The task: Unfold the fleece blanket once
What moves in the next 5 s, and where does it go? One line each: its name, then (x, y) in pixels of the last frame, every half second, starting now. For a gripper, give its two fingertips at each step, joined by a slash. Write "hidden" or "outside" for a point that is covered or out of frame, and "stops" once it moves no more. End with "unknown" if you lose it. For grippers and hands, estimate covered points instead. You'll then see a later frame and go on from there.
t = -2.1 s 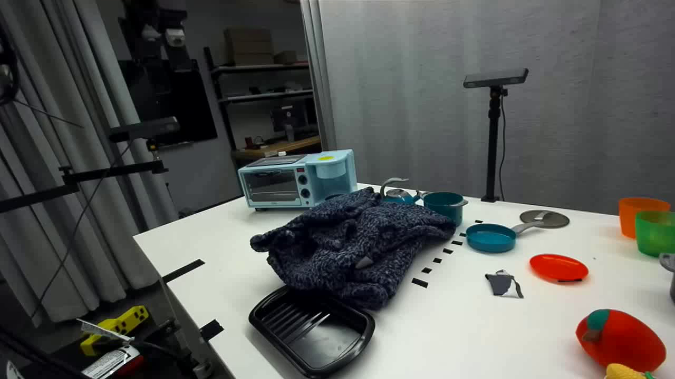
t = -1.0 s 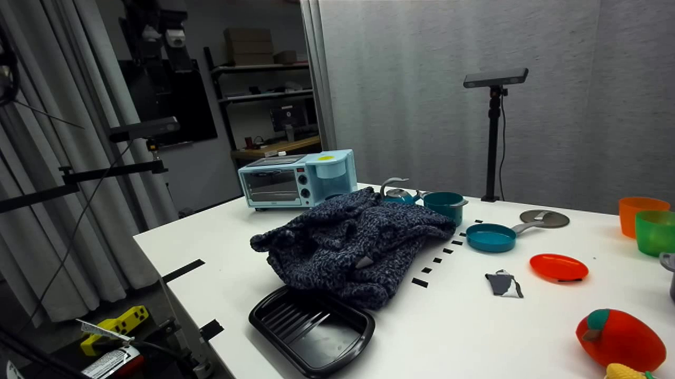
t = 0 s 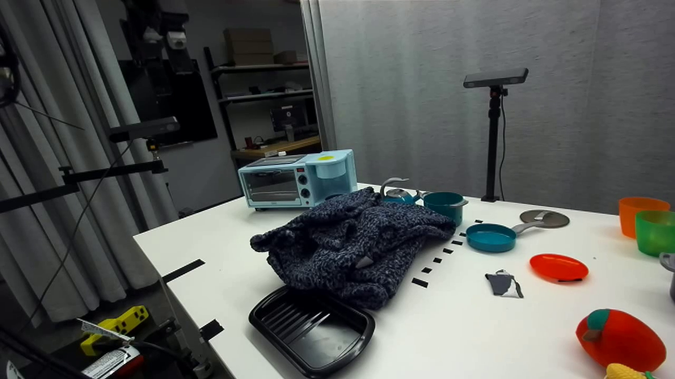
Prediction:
black robot gripper: (155, 71)/(182, 74) (152, 79)/(177, 85) (149, 91)/(170, 96) (173, 101)/(196, 104) (219, 122)/(243, 119) (245, 141)/(270, 140) (270, 164)/(294, 169) (290, 181)/(312, 191) (301, 192)/(322, 201) (313, 198)/(335, 209) (325, 204)/(349, 223)

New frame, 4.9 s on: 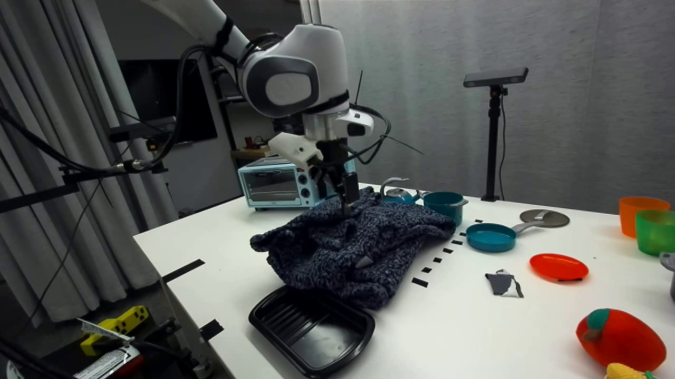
dark blue speckled fleece blanket: (350, 245) (350, 245) (350, 245) (350, 244) (344, 242) (335, 242) (329, 246) (323, 251) stops
black robot gripper: (324, 199)/(348, 216) (329, 215)/(353, 235) (335, 220)/(353, 234) (339, 212)/(346, 217) (298, 183)/(305, 184) (256, 171)/(268, 170) (245, 177)/(266, 173) (233, 184)/(264, 176) (251, 179)/(285, 174) (298, 185)/(334, 184) (329, 205)/(366, 209)

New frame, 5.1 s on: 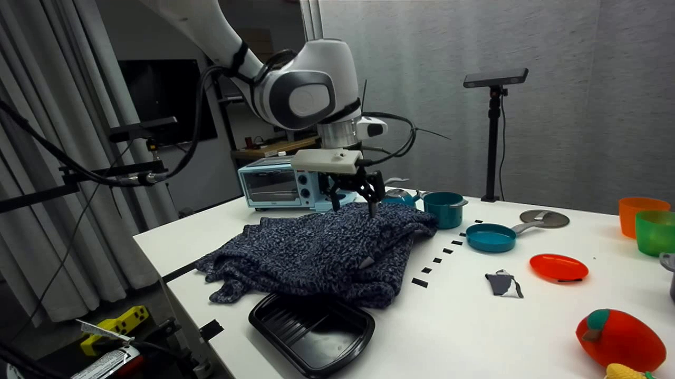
dark blue speckled fleece blanket: (321, 253) (321, 253) (321, 252) (321, 251) (320, 244) (308, 243) (291, 245) (290, 252) stops
black robot gripper: (336, 212)/(373, 217) (351, 226)/(388, 233) (354, 222)/(382, 228) (352, 210)/(366, 212) (321, 182)/(328, 182) (263, 179)/(271, 178) (205, 191)/(214, 189) (183, 206)/(207, 198) (197, 196)/(229, 184) (240, 192)/(273, 182) (260, 201)/(291, 196)

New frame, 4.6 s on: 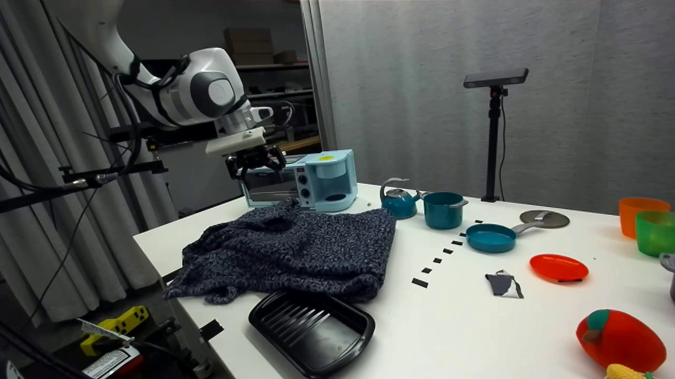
black robot gripper: (249, 192)/(283, 182) (263, 204)/(293, 200) (276, 216)/(303, 217) (281, 216)/(294, 217) (278, 201)/(284, 201) (260, 190)/(272, 191) (241, 180)/(260, 181) (231, 172)/(255, 174) (236, 173)/(261, 174) (231, 169)/(259, 166) (220, 160)/(250, 154)

